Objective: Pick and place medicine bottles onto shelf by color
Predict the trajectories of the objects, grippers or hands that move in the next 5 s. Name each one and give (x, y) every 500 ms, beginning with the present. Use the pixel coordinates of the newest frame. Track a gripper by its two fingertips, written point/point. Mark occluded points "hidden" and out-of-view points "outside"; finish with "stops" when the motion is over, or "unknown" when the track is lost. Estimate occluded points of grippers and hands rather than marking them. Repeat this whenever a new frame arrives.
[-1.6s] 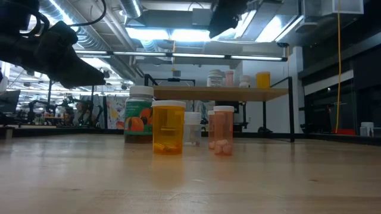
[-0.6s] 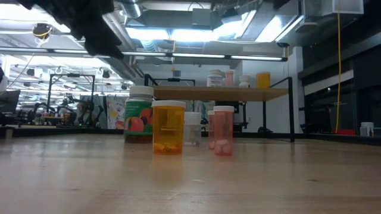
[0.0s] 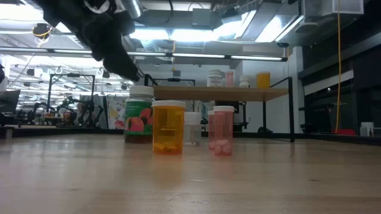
green-labelled vitamin bottle: (139, 115) (139, 115) (139, 115) (139, 115) (139, 115) (142, 115) (147, 113) (159, 91) (174, 43) (171, 61) (169, 73)
robot's left gripper: (137, 81)/(136, 74) (144, 87)/(145, 82) (149, 81)/(152, 77) (147, 84)/(150, 77) (139, 90)/(140, 86) (142, 101)/(144, 99) (145, 99)/(148, 96) (158, 73)/(162, 68) (168, 34)/(173, 30) (164, 65)/(170, 62) (163, 64)/(171, 62)

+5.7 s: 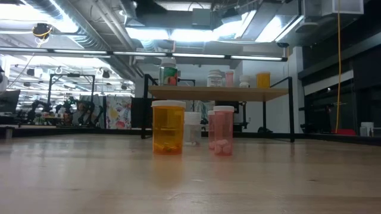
robot's left gripper: (165, 13)/outside (127, 6)/outside (82, 21)/outside (64, 48)/(54, 35) (40, 55)/(38, 51) (71, 33)/(67, 27) (93, 43)/(89, 38) (94, 52)/(89, 47) (87, 64)/(82, 60) (79, 59)/(72, 55) (88, 61)/(83, 58)
robot's right gripper: outside/(287, 2) (246, 20)/(247, 26) (215, 53)/(216, 57) (204, 46)/(207, 51) (199, 43)/(202, 49) (198, 42)/(200, 48) (197, 42)/(199, 47) (197, 42)/(199, 47) (194, 40)/(197, 46) (199, 65)/(202, 69) (192, 77)/(194, 79)

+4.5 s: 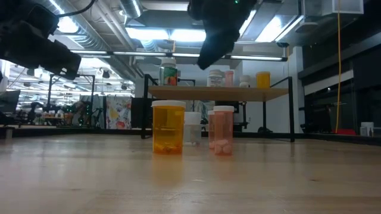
amber pill bottle: hidden hidden hidden hidden hidden hidden (200, 133) (198, 133) (209, 135) (246, 135) (252, 135)
robot's left gripper: (79, 59)/(72, 55) (88, 61)/(83, 58) (93, 62)/(89, 59) stops
robot's right gripper: (199, 65)/(202, 69) (192, 77)/(194, 79) (179, 76)/(184, 79) (178, 106)/(184, 105) (180, 113)/(186, 111) (180, 117)/(186, 115) (183, 118)/(193, 117) (190, 119)/(207, 121) (193, 127)/(210, 127) (229, 140)/(242, 134) (247, 120)/(261, 112)

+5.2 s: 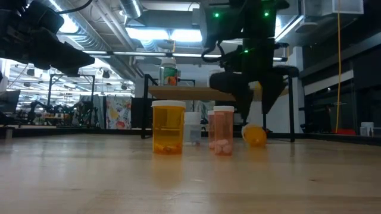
amber pill bottle: (254, 136) (253, 135) (257, 136) (255, 135) (253, 135) (245, 126) (229, 102) (195, 59) (177, 65) (179, 75) (179, 75)
robot's right gripper: (246, 120)/(265, 114) (238, 131)/(261, 128) (246, 142)/(268, 139) (236, 141)/(257, 138) (237, 142)/(256, 141) (240, 141)/(253, 141) (216, 107)/(225, 106) (186, 58)/(195, 57) (169, 60)/(177, 61) (173, 71)/(181, 73) (172, 73)/(181, 75)

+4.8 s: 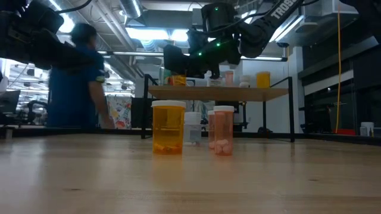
robot's right gripper: (173, 73)/(181, 75) (170, 72)/(183, 75) (163, 56)/(178, 59) (193, 12)/(208, 2) outside outside outside outside (247, 10)/(254, 16) (259, 3)/(263, 12) outside/(231, 21)

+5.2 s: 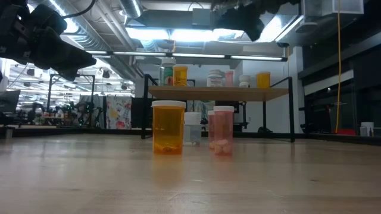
pink pill bottle: (215, 130) (215, 130) (215, 130) (215, 130) (215, 130) (215, 130) (215, 125) (213, 100) (212, 74) (215, 62) (226, 70)
robot's right gripper: (217, 1)/(216, 26) (212, 62)/(214, 73) (213, 99)/(216, 104) (212, 109)/(216, 111) (210, 115)/(214, 116) (210, 117)/(214, 118) (211, 117)/(214, 118) (210, 86)/(212, 86) (202, 38)/(207, 39) (210, 57)/(214, 58) (222, 52)/(227, 51)

